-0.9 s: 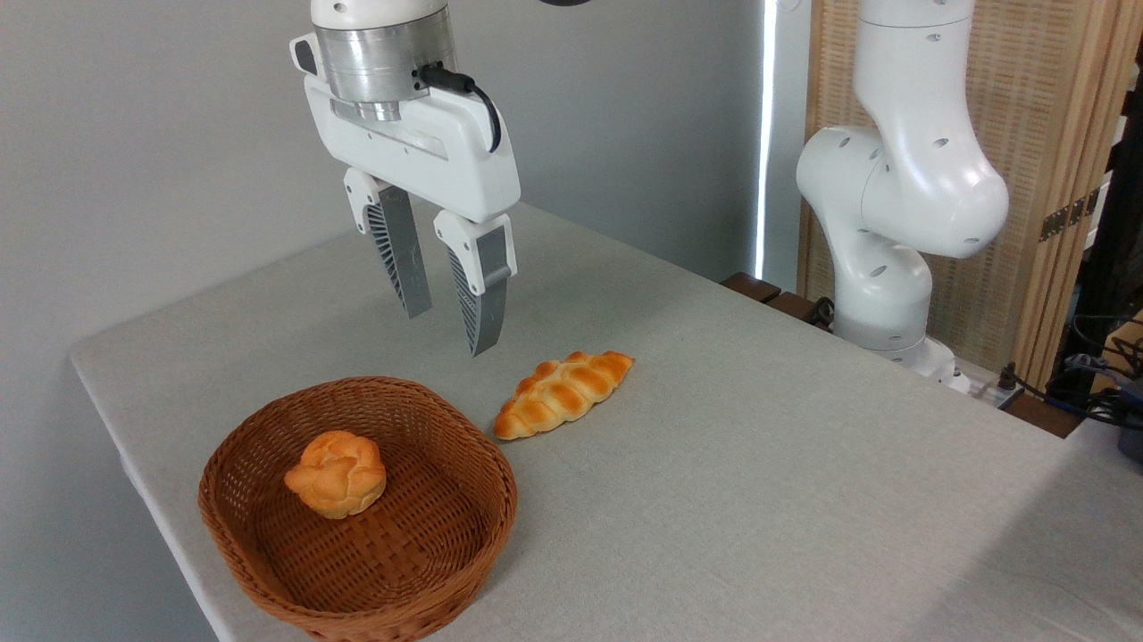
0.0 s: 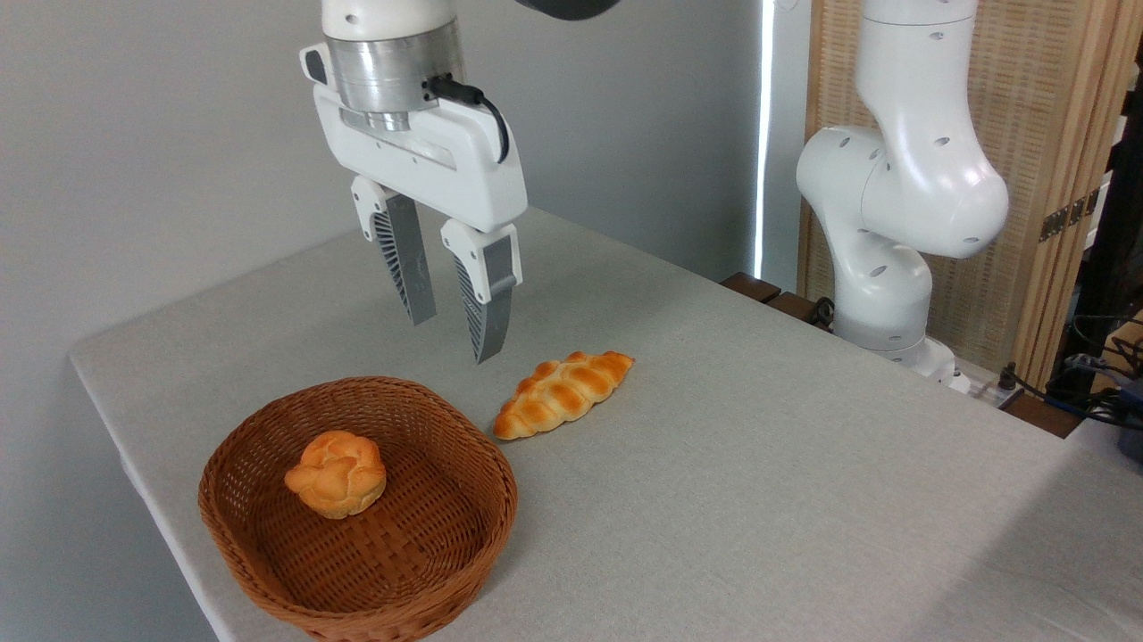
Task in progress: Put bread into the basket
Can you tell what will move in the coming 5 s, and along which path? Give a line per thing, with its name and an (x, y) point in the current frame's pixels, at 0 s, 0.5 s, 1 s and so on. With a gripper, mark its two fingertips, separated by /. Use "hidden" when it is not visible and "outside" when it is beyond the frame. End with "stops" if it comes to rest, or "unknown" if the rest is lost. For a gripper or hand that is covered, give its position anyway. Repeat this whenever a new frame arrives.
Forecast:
long braided bread: (563, 394) (563, 394) (563, 394) (563, 394) (563, 394) (563, 393) (563, 392) (561, 392) (555, 386) (514, 331) (426, 313)
white gripper with gray fingers: (423, 321)/(488, 360) (473, 322)/(532, 361) (517, 330)/(571, 370) (536, 342)/(584, 386) (542, 357)/(587, 400) (543, 369)/(586, 410) (543, 376)/(585, 416) (546, 382)/(580, 415) (544, 381)/(569, 404) (505, 326)/(529, 346) (418, 305)/(442, 329)

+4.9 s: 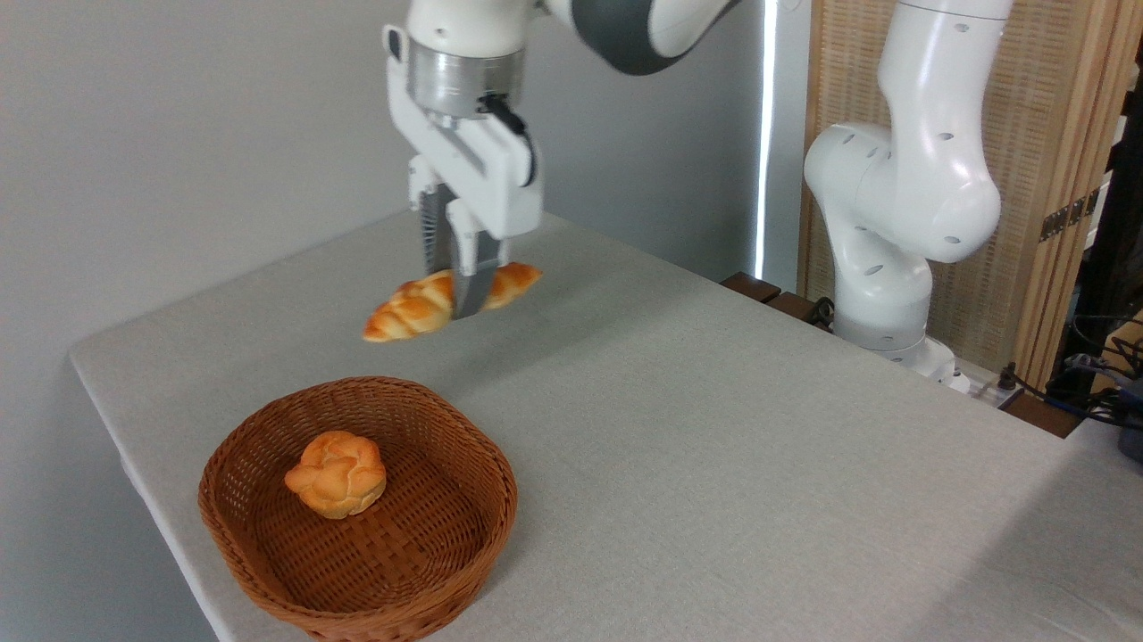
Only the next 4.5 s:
long braided bread: (450, 300) (329, 365) (279, 391) (279, 393) (279, 395) (287, 417) (300, 449) stops
white gripper with gray fingers: (441, 292)/(466, 316) (325, 356)/(346, 383) (278, 382)/(296, 411) (277, 379)/(296, 414) (276, 375)/(297, 417) (274, 371)/(299, 420) (285, 362)/(313, 418) (324, 349)/(360, 405) (379, 335)/(430, 384) (413, 326)/(471, 371)

